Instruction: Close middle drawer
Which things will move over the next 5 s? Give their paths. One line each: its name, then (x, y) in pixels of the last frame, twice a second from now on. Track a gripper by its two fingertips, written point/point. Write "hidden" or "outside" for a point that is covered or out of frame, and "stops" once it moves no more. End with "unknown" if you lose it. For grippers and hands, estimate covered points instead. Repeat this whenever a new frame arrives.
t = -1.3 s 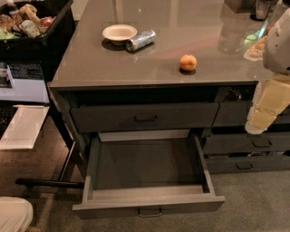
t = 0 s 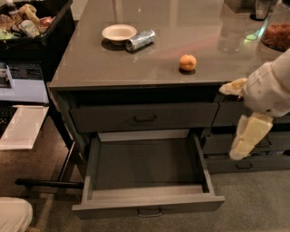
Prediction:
robot gripper: (220, 90)/(234, 157) (201, 122)/(210, 182) (181, 148)/(189, 208) (165, 167)/(172, 225) (157, 178)/(161, 223) (150, 189)/(150, 222) (141, 205)/(141, 221) (133, 217)/(133, 221) (130, 218)/(130, 221) (125, 216)/(125, 220) (119, 211)/(119, 214)

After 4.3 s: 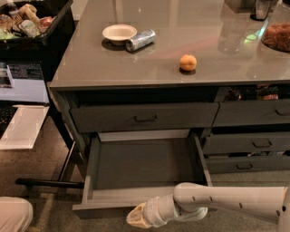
gray middle drawer: (148, 176) (147, 174) (147, 173) (147, 168) (146, 159) (145, 150) (144, 145) stops
robot gripper: (127, 218)/(127, 222) (121, 213)/(121, 216) (115, 207)/(115, 210) (113, 199)/(114, 226) (121, 183)/(120, 230) (122, 180)/(119, 226) (122, 178)/(121, 222) (122, 176)/(121, 220) (121, 175)/(119, 219) (113, 173)/(110, 200) (110, 170)/(108, 182)

